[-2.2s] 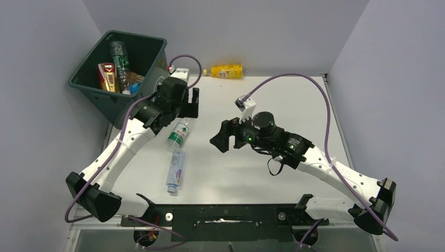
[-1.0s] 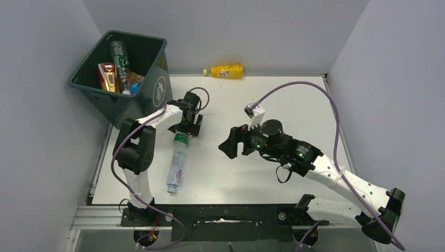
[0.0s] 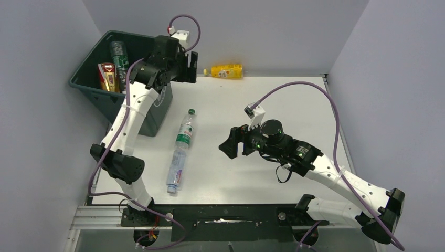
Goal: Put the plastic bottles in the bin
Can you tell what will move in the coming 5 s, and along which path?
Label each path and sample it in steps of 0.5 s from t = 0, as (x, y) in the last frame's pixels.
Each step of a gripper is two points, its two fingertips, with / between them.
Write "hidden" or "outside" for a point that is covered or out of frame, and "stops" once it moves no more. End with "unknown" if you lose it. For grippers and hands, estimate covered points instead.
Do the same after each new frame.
clear bottle with green label: (186, 130) (186, 130) (185, 130) (187, 130) (189, 127) (180, 87) (164, 47) (150, 53) (136, 60) (137, 62) (139, 63)
robot's left gripper: (178, 73)/(195, 76) (174, 118)/(194, 120) (176, 132)/(195, 135) (178, 136)/(195, 139) (182, 136)/(192, 137) (186, 97)/(197, 98) (161, 59)/(173, 59) (114, 48)/(127, 44) (121, 67)/(137, 63) (127, 76)/(148, 71) (139, 91)/(161, 87)
robot's right gripper: (220, 146)/(237, 138) (220, 146)/(237, 139) (220, 148)/(237, 140) (222, 149)/(239, 141) (223, 149)/(240, 142) (223, 150)/(240, 143) (223, 151)/(240, 144) (222, 152)/(240, 145) (213, 151)/(232, 145) (207, 152)/(225, 145) (211, 151)/(228, 143)

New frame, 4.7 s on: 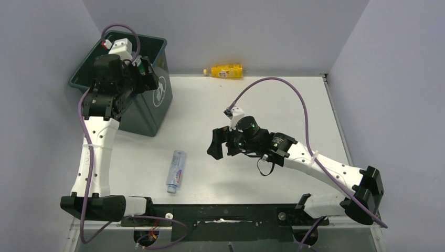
clear bottle with pale blue label: (176, 171) (176, 171) (176, 171) (178, 172) (181, 172) (184, 171) (186, 151) (182, 99) (170, 69) (159, 69) (147, 68)
robot's left gripper: (136, 81)/(157, 77) (151, 108)/(172, 105) (169, 138)/(190, 135) (167, 164)/(188, 160) (171, 168)/(191, 164) (180, 166)/(191, 165) (187, 145)/(198, 144) (184, 95)/(195, 94) (156, 40)/(168, 37) (111, 32)/(122, 26) (122, 53)/(137, 46)
robot's right gripper: (208, 151)/(226, 144) (216, 155)/(233, 146) (223, 163)/(238, 152) (227, 170)/(241, 160) (228, 173)/(241, 164) (229, 171)/(242, 163) (228, 169)/(243, 163) (227, 167)/(243, 162) (224, 167)/(240, 162) (221, 163)/(238, 158) (222, 149)/(238, 147)

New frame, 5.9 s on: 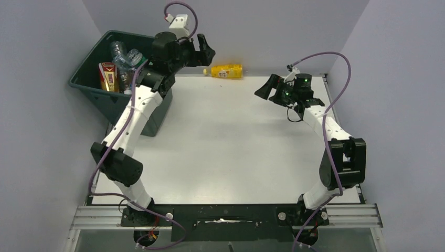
robot's left gripper: (195, 51)/(213, 52) (198, 75)/(213, 75) (193, 75)/(206, 74) (197, 72)/(209, 71) (198, 74)/(210, 73) (205, 73)/(216, 73) (217, 75)/(228, 76) (204, 74)/(215, 75) (203, 70)/(214, 71) (217, 73)/(228, 76) (217, 77)/(227, 79)
robot's right gripper: (255, 93)/(269, 98) (254, 84)/(267, 89) (251, 71)/(263, 74) (246, 65)/(256, 68) (244, 65)/(254, 67) (246, 70)/(255, 72) (251, 70)/(260, 73) (253, 72)/(262, 75) (253, 75)/(261, 77) (256, 81)/(264, 83) (262, 76)/(269, 79)

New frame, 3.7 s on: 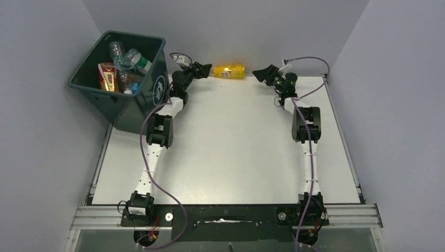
yellow bottle: (227, 71) (227, 71) (228, 71) (228, 71) (228, 71) (227, 71) (226, 71) (213, 78) (204, 85) (216, 88) (221, 97)
robot's left gripper: (199, 64)/(211, 65) (206, 72)/(217, 73) (224, 74)/(235, 77) (201, 74)/(211, 74) (200, 61)/(210, 63) (203, 70)/(214, 71) (198, 69)/(208, 69) (197, 69)/(207, 68) (196, 71)/(205, 70) (207, 75)/(220, 75) (217, 87)/(229, 87)
robot's right gripper: (253, 72)/(261, 75) (252, 79)/(260, 81) (260, 80)/(268, 83) (259, 70)/(266, 71) (252, 72)/(259, 74) (244, 72)/(250, 74) (238, 73)/(245, 74) (225, 86)/(229, 85) (221, 91)/(226, 86) (236, 83)/(244, 82) (238, 96)/(245, 98)

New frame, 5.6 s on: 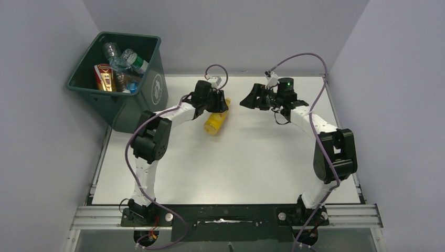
yellow bottle: (218, 117) (174, 75) (140, 53) (130, 63) (132, 75) (132, 83) hidden hidden hidden (135, 88) (135, 88)
robot's left gripper: (221, 107)/(227, 107) (186, 46)/(194, 47) (124, 37)/(133, 35) (122, 47)/(130, 45) (130, 65)/(145, 60) (130, 66)/(147, 63) (143, 75)/(159, 73) (153, 73)/(169, 74) (191, 88)/(205, 95) (169, 130)/(187, 128) (166, 139)/(185, 135)
robot's right gripper: (241, 104)/(250, 104) (229, 116)/(240, 114) (220, 132)/(231, 129) (218, 135)/(230, 131) (218, 135)/(231, 131) (216, 130)/(232, 125) (228, 127)/(246, 122) (247, 127)/(266, 125) (256, 122)/(276, 120) (257, 128)/(277, 127) (266, 131)/(286, 132)

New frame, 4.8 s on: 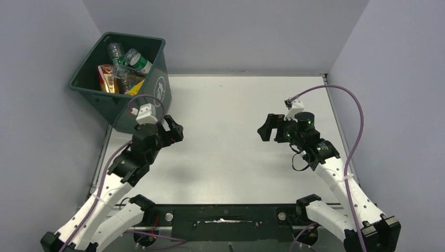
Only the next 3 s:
clear bottle with pale blue label: (127, 74) (127, 74) (125, 73) (121, 71) (118, 68) stops
yellow bottle: (135, 88) (135, 88) (131, 88) (123, 87) (116, 86) stops
robot's left gripper: (163, 132)/(182, 127) (164, 132)/(182, 129) (154, 132)/(172, 131) (146, 133)/(163, 131) stops
robot's right gripper: (259, 130)/(278, 129) (288, 129)/(309, 135) (300, 133)/(320, 140) (303, 132)/(322, 139) (307, 128)/(327, 135) (301, 128)/(321, 133) (300, 128)/(320, 132)

